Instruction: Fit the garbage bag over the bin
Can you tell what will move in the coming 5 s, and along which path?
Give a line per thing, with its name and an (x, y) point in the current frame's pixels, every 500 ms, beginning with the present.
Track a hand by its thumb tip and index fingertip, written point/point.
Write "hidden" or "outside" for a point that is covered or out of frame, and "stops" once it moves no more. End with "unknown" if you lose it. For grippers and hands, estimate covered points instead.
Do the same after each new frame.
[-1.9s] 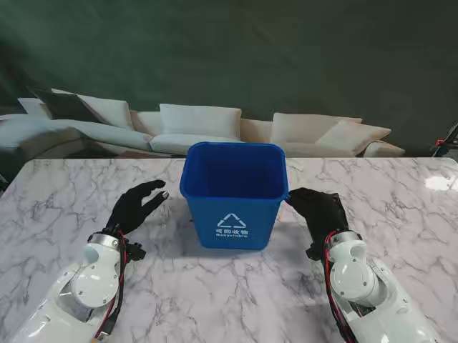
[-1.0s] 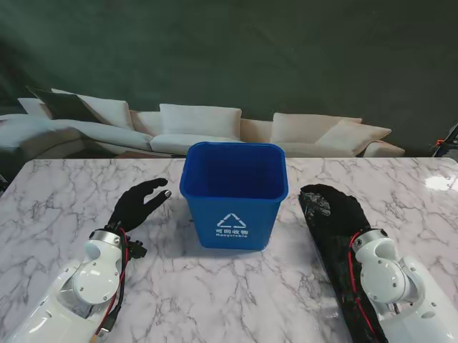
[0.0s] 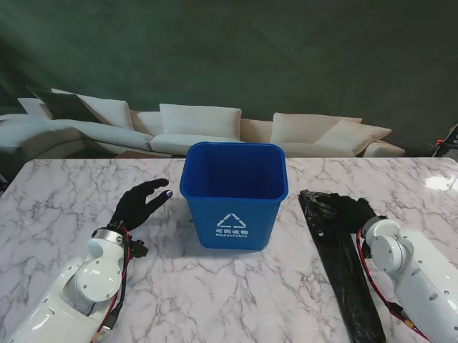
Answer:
black garbage bag: (341, 266) (341, 265) (338, 259) (335, 253) (336, 235) (345, 185) (332, 146) (320, 105) (291, 83) (254, 84) (235, 103)
right hand: (318, 233)/(321, 199) (320, 232)/(319, 205) (323, 219)/(319, 197) (325, 207)/(320, 190) (332, 185)/(325, 172) (346, 137)/(339, 122) (338, 94)/(329, 78) (328, 45)/(317, 28) (301, 21)/(291, 4) (265, 19)/(253, 2) (245, 37)/(233, 18)

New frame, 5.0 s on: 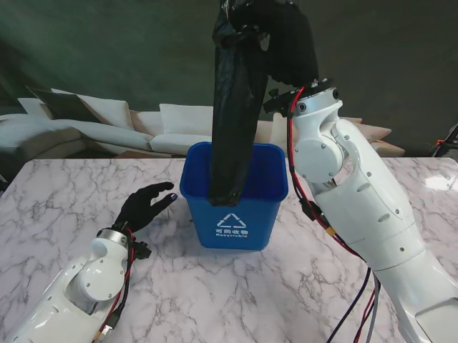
black garbage bag: (235, 101) (234, 121) (235, 130) (239, 128) (234, 121) (236, 101) (236, 105) (232, 131) (226, 157) (222, 169) (222, 171)
left hand: (176, 196)/(174, 185) (177, 197)/(174, 186) (177, 197)/(175, 187) (177, 197)/(175, 187) (177, 197)/(175, 187) (176, 197)/(174, 187) (177, 198)/(175, 188) (179, 198)/(176, 188) (177, 196)/(174, 185) (171, 192)/(167, 176) (167, 160)/(161, 126)
right hand: (245, 35)/(233, 16) (240, 75)/(228, 58) (239, 95)/(228, 77) (250, 93)/(240, 73) (242, 79)/(230, 60) (243, 47)/(231, 24) (240, 49)/(228, 28) (230, 86)/(219, 67) (220, 126)/(209, 107) (215, 149)/(203, 132) (214, 152)/(203, 136)

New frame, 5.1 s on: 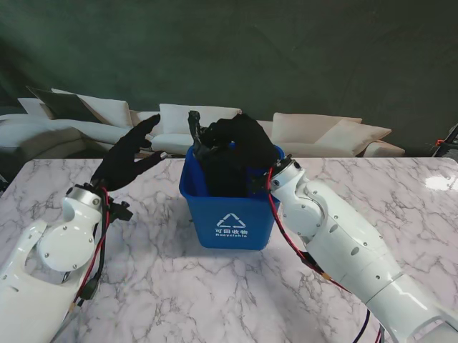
left hand: (166, 154)/(160, 116) (194, 139)/(190, 96) (190, 139)/(190, 121) (188, 133)/(190, 121) (189, 134)/(194, 117) (192, 138)/(197, 120) (194, 132)/(195, 122) (193, 128)/(195, 117) (202, 128)/(205, 119) (220, 132)/(222, 122) (215, 134)/(218, 124)
right hand: (214, 152)/(203, 136) (214, 152)/(203, 136) (214, 152)/(203, 137) (216, 153)/(205, 137) (217, 153)/(206, 137) (215, 153)/(204, 138) (212, 158)/(203, 133) (208, 166)/(205, 118) (224, 164)/(217, 111) (235, 154)/(225, 106) (233, 155)/(235, 128)

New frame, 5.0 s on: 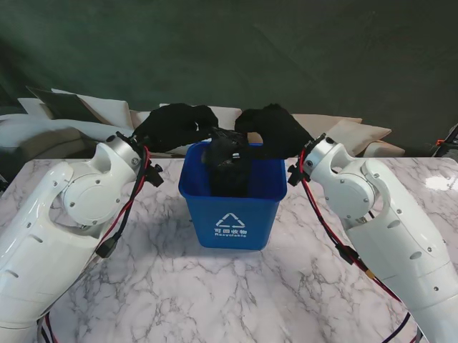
black garbage bag: (228, 171) (238, 163) (233, 161) (234, 164) (235, 163) (238, 151) (238, 151) (239, 159) (238, 166) stops
left hand: (215, 134)/(218, 124) (202, 130)/(205, 121) (200, 134)/(203, 126) (201, 144)/(205, 134) (200, 146)/(205, 135) (192, 145)/(196, 134) (184, 149)/(188, 139) (186, 150)/(190, 140) (188, 148)/(193, 138) (189, 143)/(194, 134) (193, 142)/(197, 132)
right hand: (233, 155)/(235, 128) (251, 141)/(257, 126) (250, 152)/(243, 109) (240, 151)/(242, 121) (254, 135)/(249, 125) (269, 112)/(268, 101) (277, 108)/(279, 94) (273, 112)/(279, 71) (262, 184)/(270, 124) (260, 208)/(267, 149) (263, 209)/(267, 162)

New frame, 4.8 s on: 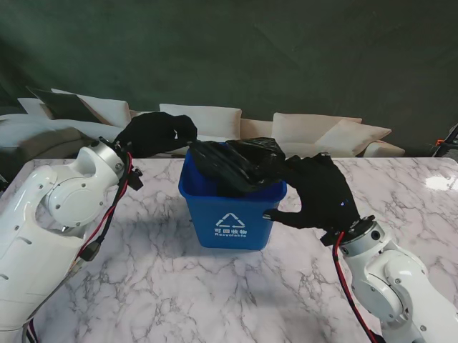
black garbage bag: (237, 168) (238, 166) (238, 159) (239, 158) (239, 157) (238, 157) (237, 159) (232, 157) (230, 154) (234, 154) (235, 154)
left hand: (192, 142)/(196, 133) (195, 140)/(199, 132) (185, 139)/(189, 131) (170, 134)/(181, 119) (188, 151)/(203, 116) (216, 166)/(228, 128) (227, 165)/(236, 136) (220, 154)/(225, 144) (195, 152)/(216, 142) (198, 148)/(218, 142) (206, 149)/(222, 142)
right hand: (263, 216)/(269, 164) (264, 196)/(264, 157) (276, 164)/(270, 138) (277, 162)/(272, 138) (274, 159)/(269, 137) (270, 154)/(263, 133) (263, 154)/(257, 134) (263, 161)/(264, 138) (269, 159)/(272, 125) (294, 158)/(300, 126) (312, 155)/(294, 122)

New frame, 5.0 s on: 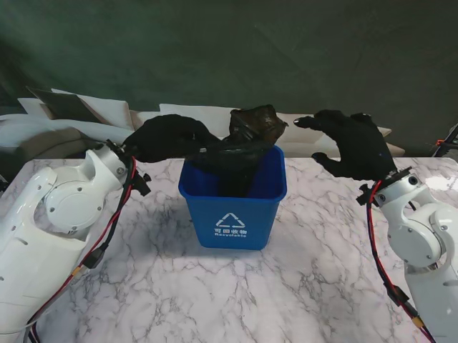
left hand: (206, 149)/(222, 142) (218, 154)/(228, 143) (216, 153)/(231, 143) (213, 149)/(231, 143) (213, 152)/(230, 145) (219, 158)/(234, 148) (221, 160)/(236, 149) (218, 164)/(235, 148) (209, 175)/(226, 148) (201, 182)/(218, 149) (203, 177)/(216, 152)
right hand: (312, 155)/(294, 122) (282, 157)/(268, 118) (278, 152)/(272, 123) (271, 162)/(270, 129) (273, 166)/(275, 124) (272, 148)/(272, 108) (254, 146)/(253, 113) (247, 143)/(249, 124) (254, 124)/(255, 110) (264, 107)/(264, 93) (270, 95)/(278, 70)

